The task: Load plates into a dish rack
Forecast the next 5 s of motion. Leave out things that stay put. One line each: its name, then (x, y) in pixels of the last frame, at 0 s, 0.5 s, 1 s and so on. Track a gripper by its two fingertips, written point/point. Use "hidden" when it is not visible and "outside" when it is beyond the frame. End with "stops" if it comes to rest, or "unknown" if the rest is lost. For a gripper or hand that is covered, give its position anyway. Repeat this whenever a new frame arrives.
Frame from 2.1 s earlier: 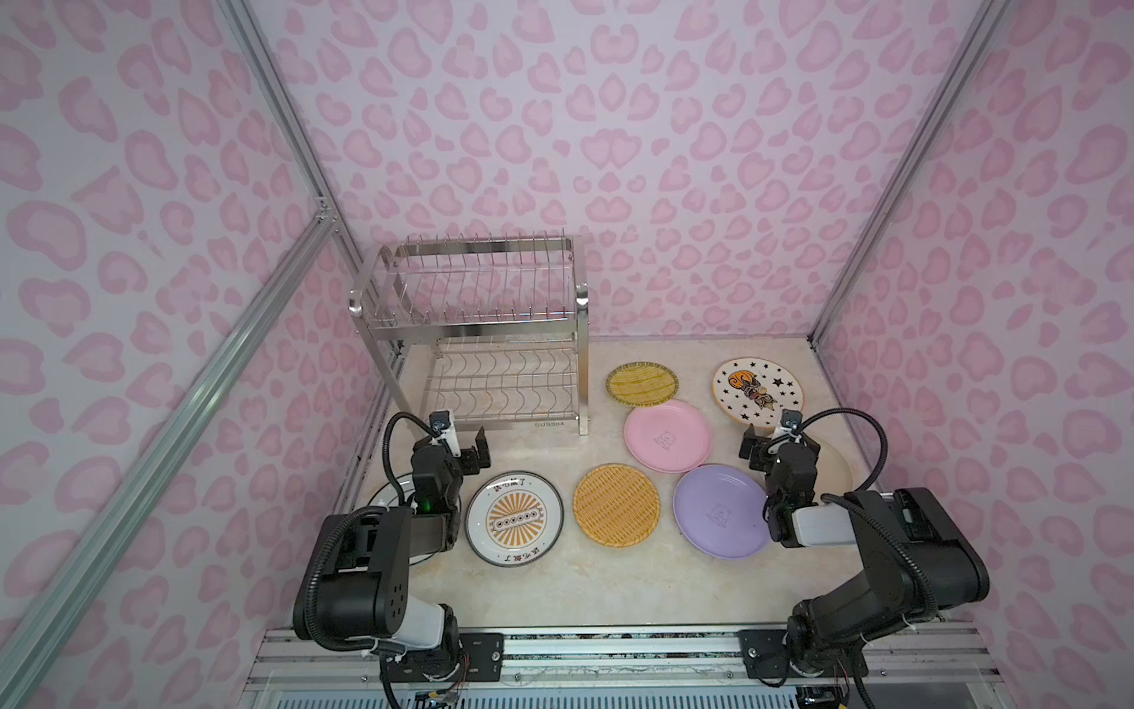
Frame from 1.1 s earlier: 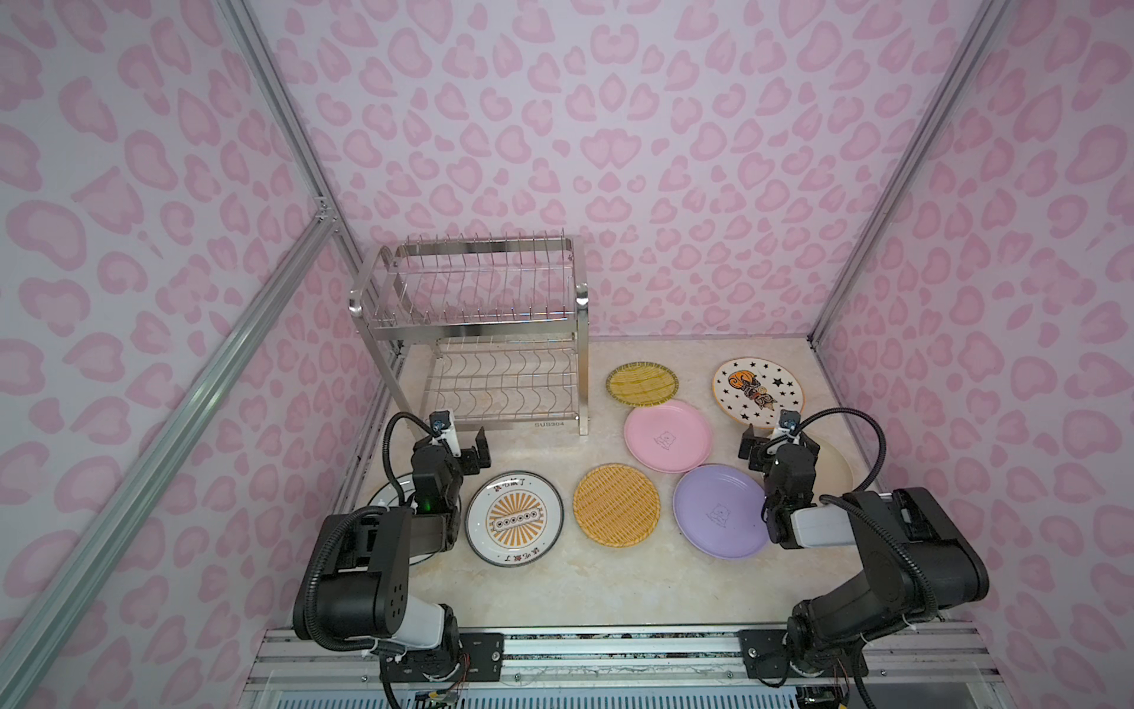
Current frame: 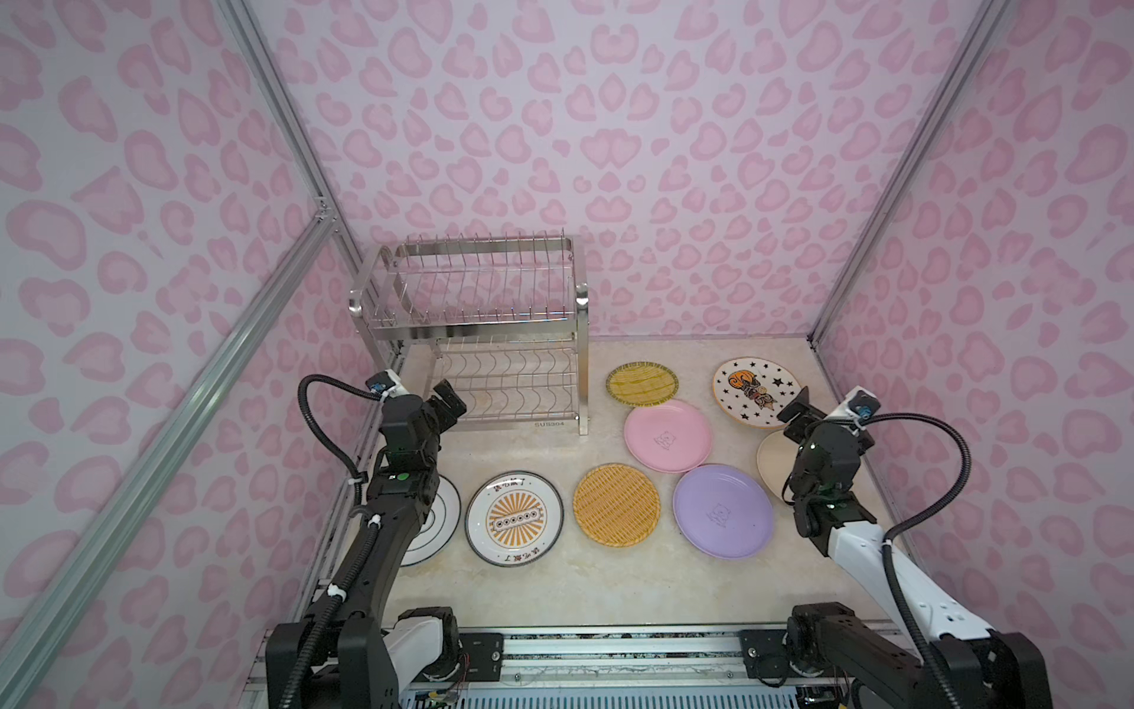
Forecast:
beige plate: (806, 470) (806, 470) (806, 470) (806, 463) (806, 466) (806, 466) (806, 466) (806, 464) (804, 464) (815, 445) (761, 413)
robot's left gripper: (407, 408)/(446, 382) (487, 455)/(515, 434) (552, 452)/(581, 456) (566, 449)/(595, 459) (562, 448)/(593, 457) (560, 451)/(592, 458) (563, 453)/(594, 460) (572, 456)/(601, 463) (572, 455)/(602, 463) (573, 457)/(602, 463) (591, 438)/(614, 428)
robot's right gripper: (805, 391)/(853, 419) (837, 449)/(868, 493) (827, 515)/(848, 558) (833, 506)/(846, 535) (836, 514)/(840, 522) (844, 491)/(846, 495) (823, 491)/(847, 526) (821, 500)/(836, 525) (826, 498)/(829, 503) (841, 481)/(842, 483) (813, 426)/(815, 427)

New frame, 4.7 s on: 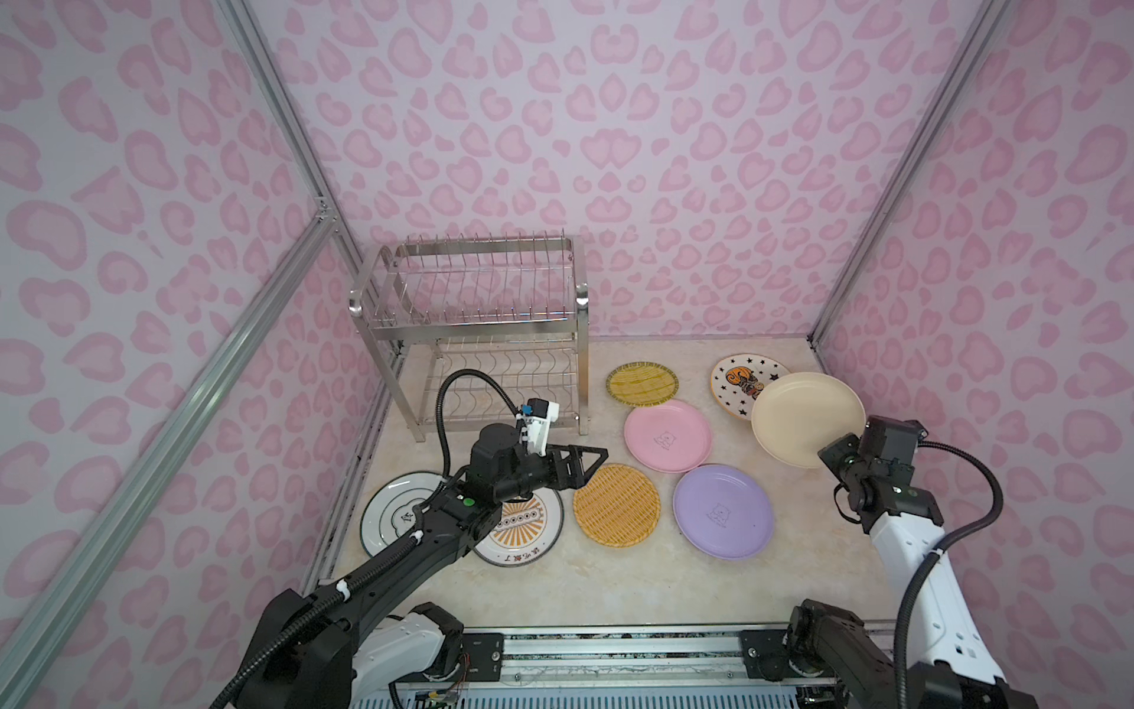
beige plate: (808, 420) (730, 408) (667, 402) (654, 402) (652, 402) (656, 405) (661, 401) (666, 391) (655, 371) (575, 291) (522, 240)
robot's left gripper: (578, 451)/(607, 455) (607, 427)/(625, 410) (649, 424)/(659, 395) (650, 422)/(658, 400) (655, 412)/(660, 398) (658, 407)/(661, 398) (669, 399)/(670, 396) (673, 382)/(675, 380) (665, 391)/(668, 390) (602, 302)/(605, 303) (537, 270)/(539, 271)
robot's right gripper: (842, 454)/(843, 456) (780, 420)/(782, 420) (695, 415)/(697, 415) (691, 411)/(693, 411) (686, 414)/(688, 413) (687, 417)/(689, 417) (688, 422)/(713, 415) (741, 421)/(809, 419) (747, 427)/(797, 431) (724, 439)/(761, 444) (719, 454)/(755, 457)

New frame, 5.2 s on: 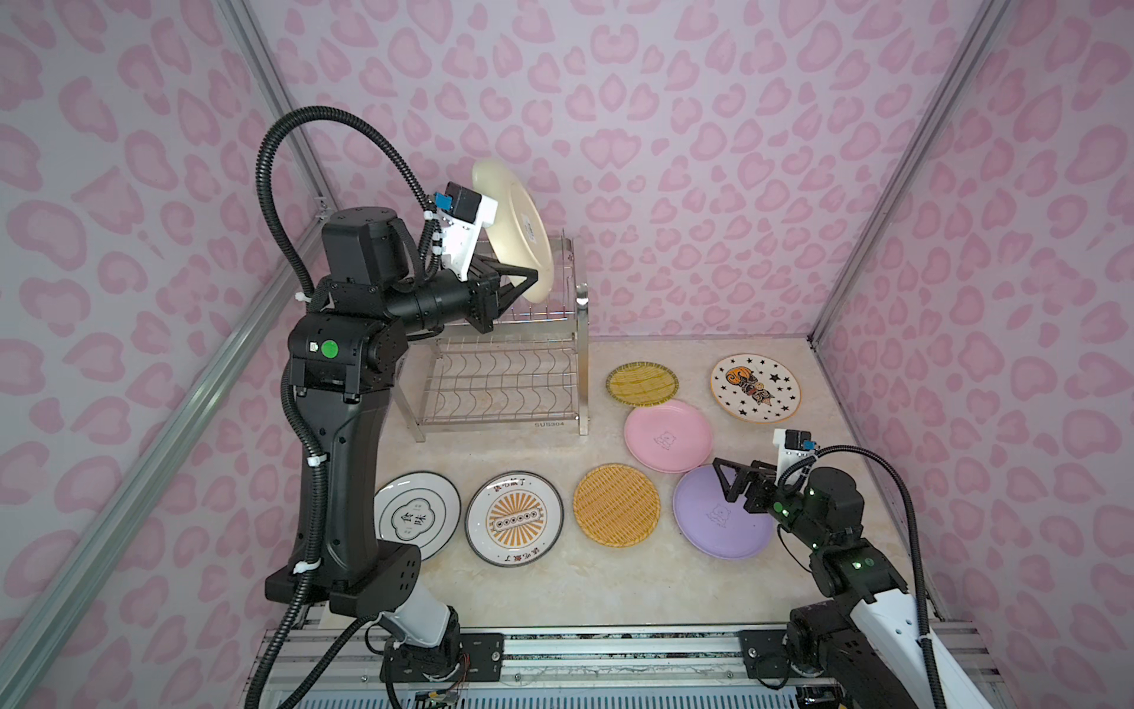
beige plate: (512, 230) (528, 238) (540, 238) (552, 254) (556, 255) stops
robot's left gripper: (533, 273)/(536, 274) (544, 280)/(546, 282) (552, 275)/(555, 277) (564, 287)/(566, 289) (568, 290)/(571, 292) (556, 286)/(564, 294) (550, 286)/(566, 300) (531, 270)/(567, 298) (506, 302)/(544, 310) (516, 383)/(546, 388) (537, 430)/(564, 431)
robot's right gripper: (716, 461)/(751, 463) (701, 466)/(736, 469) (690, 467)/(725, 466) (688, 473)/(723, 471) (686, 476)/(721, 475) (678, 478)/(713, 475) (678, 475)/(713, 472) (686, 468)/(724, 466) (715, 447)/(753, 455) (727, 437)/(760, 454) (769, 467)/(794, 497)

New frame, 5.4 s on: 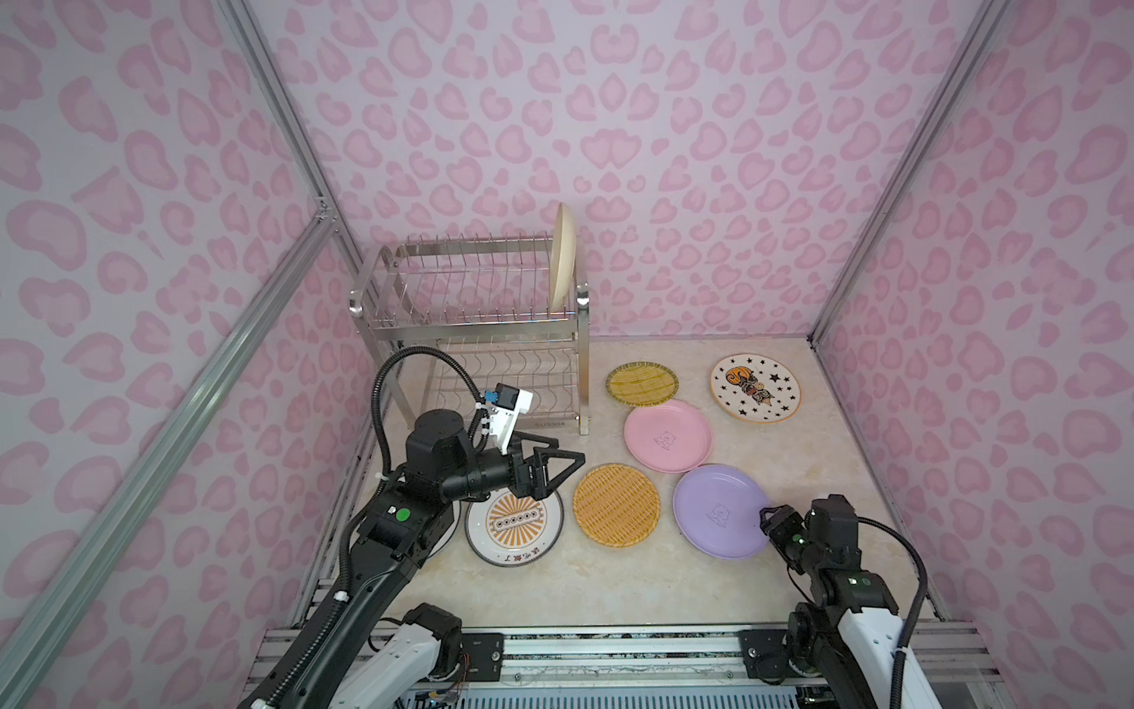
purple plate: (723, 510) (719, 510) (718, 507) (715, 490) (710, 459) (702, 438) (686, 443) (687, 444) (688, 446) (688, 445) (673, 429)
robot's left gripper: (558, 443)/(583, 458) (552, 444)/(579, 463) (549, 445)/(577, 463) (553, 447)/(580, 460) (601, 446)/(630, 446) (642, 436)/(667, 415) (678, 415)/(700, 391) (689, 413)/(698, 401) (693, 408)/(697, 403) stops
robot's right gripper: (762, 511)/(777, 532) (749, 525)/(757, 534) (752, 532)/(754, 533) (764, 512)/(765, 514) (766, 464)/(769, 465) (753, 436)/(755, 436) (728, 438)/(731, 438) (721, 440)/(724, 439) (723, 443)/(726, 442) (719, 448)/(730, 447) (726, 448)/(792, 437)

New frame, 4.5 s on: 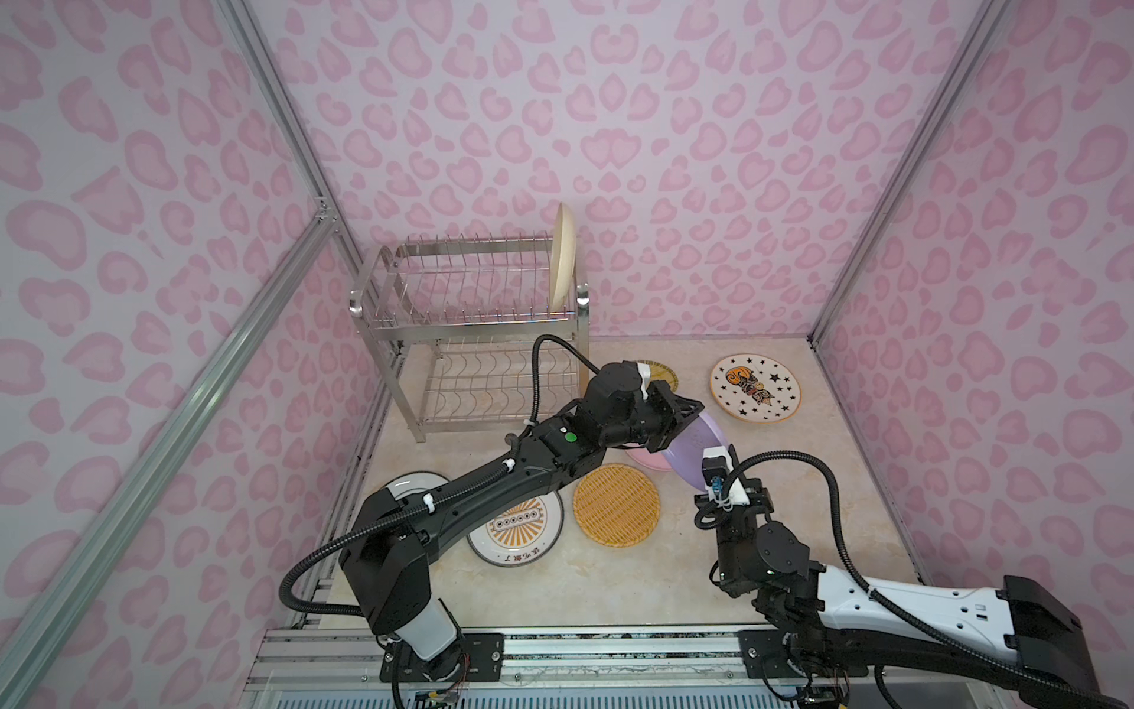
purple plate: (689, 447) (675, 429) (651, 423) (617, 388) (570, 306) (523, 225) (505, 225) (505, 230) (496, 234) (503, 241) (513, 249)
robot's left gripper: (700, 407)/(701, 405) (695, 403)/(697, 402) (679, 418)/(681, 417) (623, 441)/(625, 443) (552, 349)/(554, 350) (526, 249)/(527, 250) (499, 252)/(500, 253) (495, 247)/(495, 247) (486, 247)/(486, 248) (496, 254)/(496, 254) (504, 259)/(504, 259)
robot's right gripper: (724, 448)/(729, 447) (724, 448)/(789, 437) (736, 441)/(792, 438) (701, 456)/(744, 451) (675, 462)/(712, 454) (684, 467)/(721, 458) (690, 484)/(728, 476) (683, 483)/(722, 477) (671, 482)/(709, 475) stops

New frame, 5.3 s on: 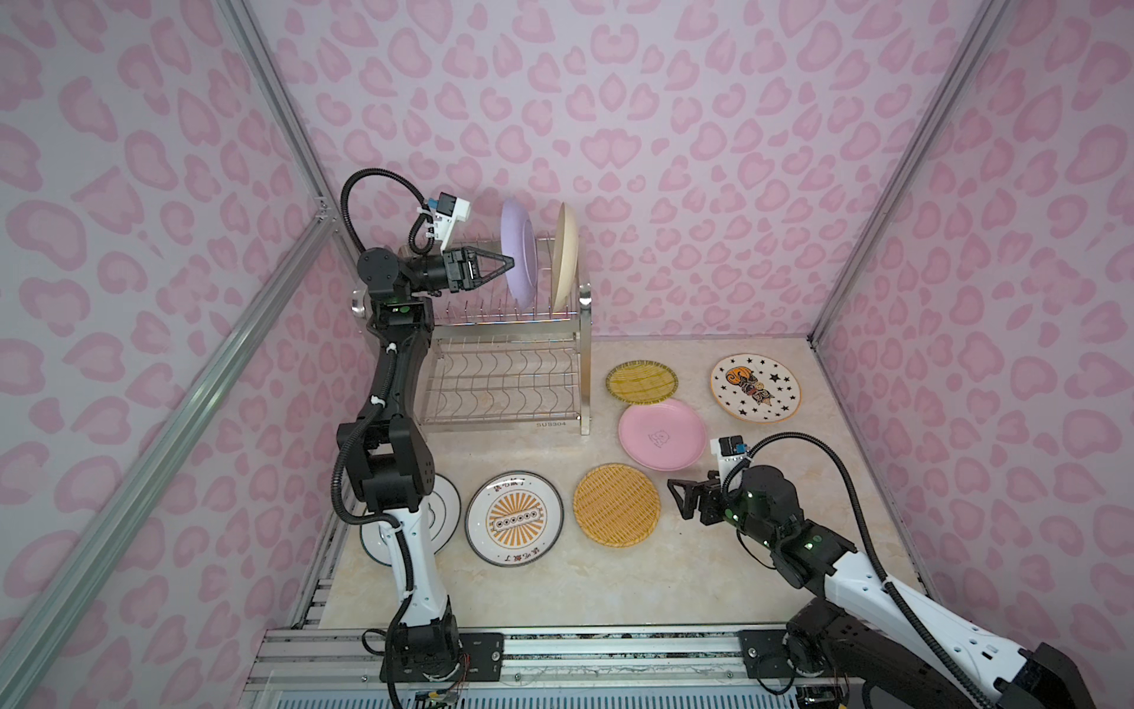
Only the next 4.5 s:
robot's left gripper: (515, 264)/(515, 264) (526, 266)/(526, 267) (529, 269)/(528, 270) (519, 254)/(515, 261) (492, 220)/(487, 226) (486, 274)/(497, 276) (532, 410)/(565, 409) (569, 433)/(611, 442) (589, 403)/(629, 412) (593, 387)/(623, 389)
robot's right gripper: (669, 482)/(707, 475) (672, 486)/(709, 478) (672, 486)/(710, 479) (671, 484)/(709, 476) (679, 466)/(718, 462) (690, 453)/(728, 461) (692, 461)/(729, 472) stops

